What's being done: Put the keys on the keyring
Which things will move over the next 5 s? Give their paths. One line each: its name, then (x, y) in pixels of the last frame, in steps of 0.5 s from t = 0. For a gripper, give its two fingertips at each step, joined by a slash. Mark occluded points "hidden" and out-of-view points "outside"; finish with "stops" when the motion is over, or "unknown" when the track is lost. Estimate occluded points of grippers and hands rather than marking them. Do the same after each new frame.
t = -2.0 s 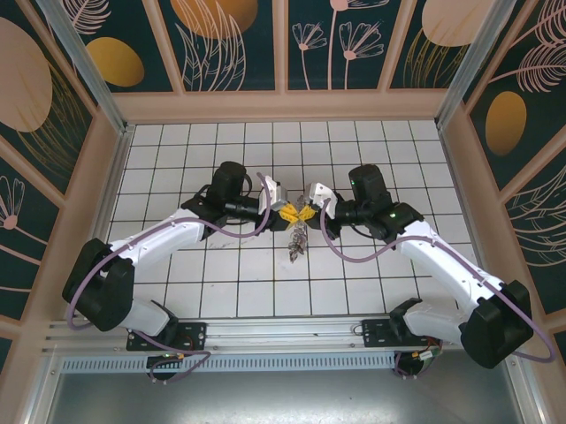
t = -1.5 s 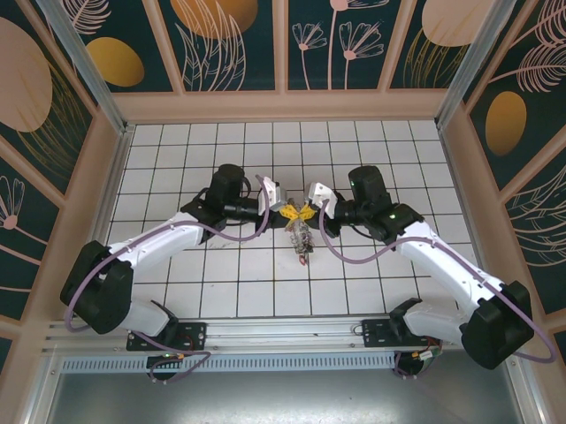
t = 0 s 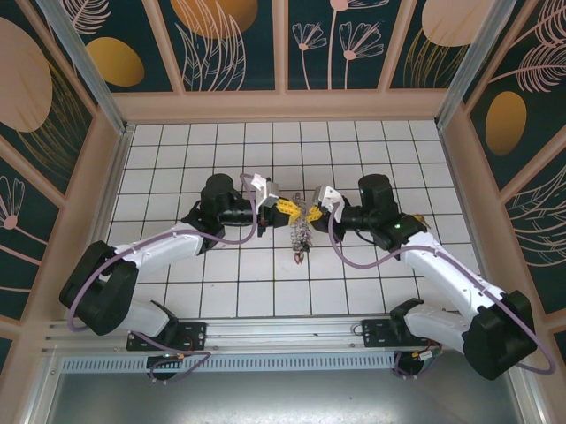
robot's right gripper: (307, 217)/(307, 217) (312, 218)/(315, 210) (307, 217)/(309, 210) (304, 215)/(306, 209) (303, 214)/(304, 211) (303, 212)/(303, 212) (303, 216)/(303, 215) (306, 216)/(307, 211) (310, 210)/(312, 205) (307, 212)/(309, 204) (305, 211)/(306, 209)

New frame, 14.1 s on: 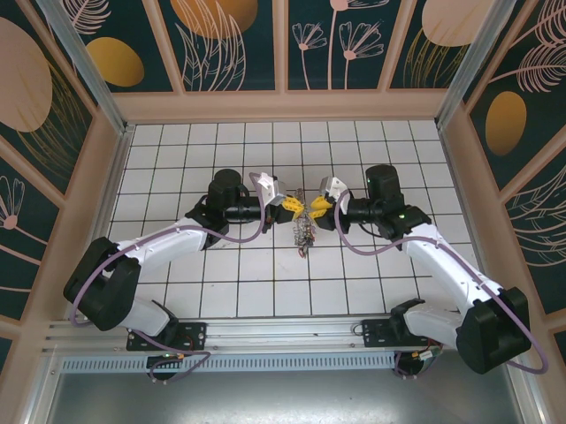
metal keyring disc with keys: (302, 217) (302, 216) (297, 211) (300, 217) (299, 218) (301, 226) (306, 241) (309, 246) stops
robot's left gripper: (302, 208)/(303, 209) (302, 208)/(303, 209) (302, 207)/(302, 208) (302, 205)/(302, 206) (299, 210)/(299, 210) (297, 214)/(298, 215) (317, 230)/(317, 230) (330, 249)/(330, 252) (321, 240)/(322, 246) (261, 223)/(282, 225) (276, 248)/(293, 240)
robot's right gripper: (309, 215)/(311, 207) (307, 218)/(309, 210) (308, 211)/(308, 210) (310, 209)/(310, 209) (310, 210)/(310, 209) (309, 212)/(312, 205) (342, 188)/(350, 184) (381, 198)/(388, 202) (340, 227)/(347, 230) (330, 229)/(337, 231) (327, 235)/(333, 237)

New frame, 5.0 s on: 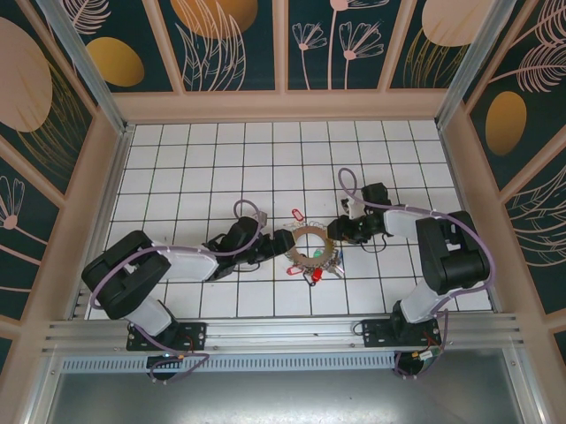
metal keyring disc with keys: (310, 246) (310, 245) (315, 223) (317, 203) (313, 191) (311, 185) (312, 175) (313, 164) (313, 158) stops
robot's left gripper: (276, 248)/(293, 240) (287, 245)/(301, 238) (283, 242)/(299, 234) (283, 219)/(297, 209) (289, 198)/(295, 192) (291, 189)/(293, 187) (289, 170)/(290, 170) (291, 152)/(292, 153) stops
robot's right gripper: (327, 235)/(333, 237) (325, 236)/(331, 238) (329, 227)/(329, 227) (342, 193)/(342, 193) (336, 187)/(336, 187) (335, 184)/(335, 185) (346, 177)/(350, 178) (367, 174)/(372, 173) (336, 193)/(337, 192) (317, 196)/(319, 194) (318, 192)/(321, 188)

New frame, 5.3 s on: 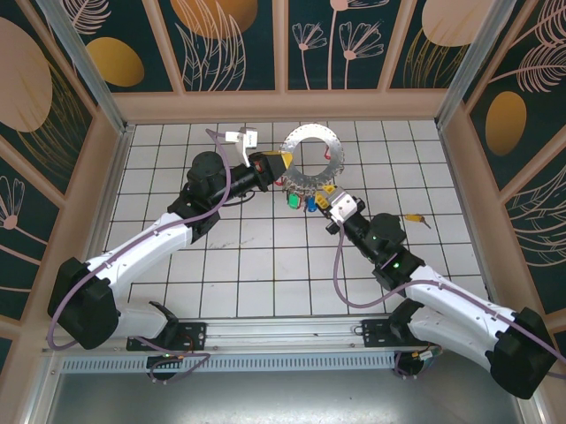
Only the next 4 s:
metal keyring disc with keys: (312, 157) (312, 157) (313, 157) (313, 157) (313, 156) (312, 162) (310, 177) (309, 193) (304, 210)
robot's left gripper: (288, 154)/(289, 155) (288, 154)/(289, 155) (288, 155)/(290, 155) (288, 153)/(290, 153) (288, 153)/(290, 153) (286, 152)/(288, 152) (283, 163)/(284, 163) (279, 182)/(285, 176) (273, 196)/(282, 190)
robot's right gripper: (318, 192)/(322, 187) (316, 193)/(322, 187) (318, 190)/(322, 187) (318, 189)/(321, 186) (320, 187)/(322, 185) (321, 186)/(321, 186) (321, 187)/(321, 187) (325, 191)/(325, 191) (320, 204)/(320, 204)

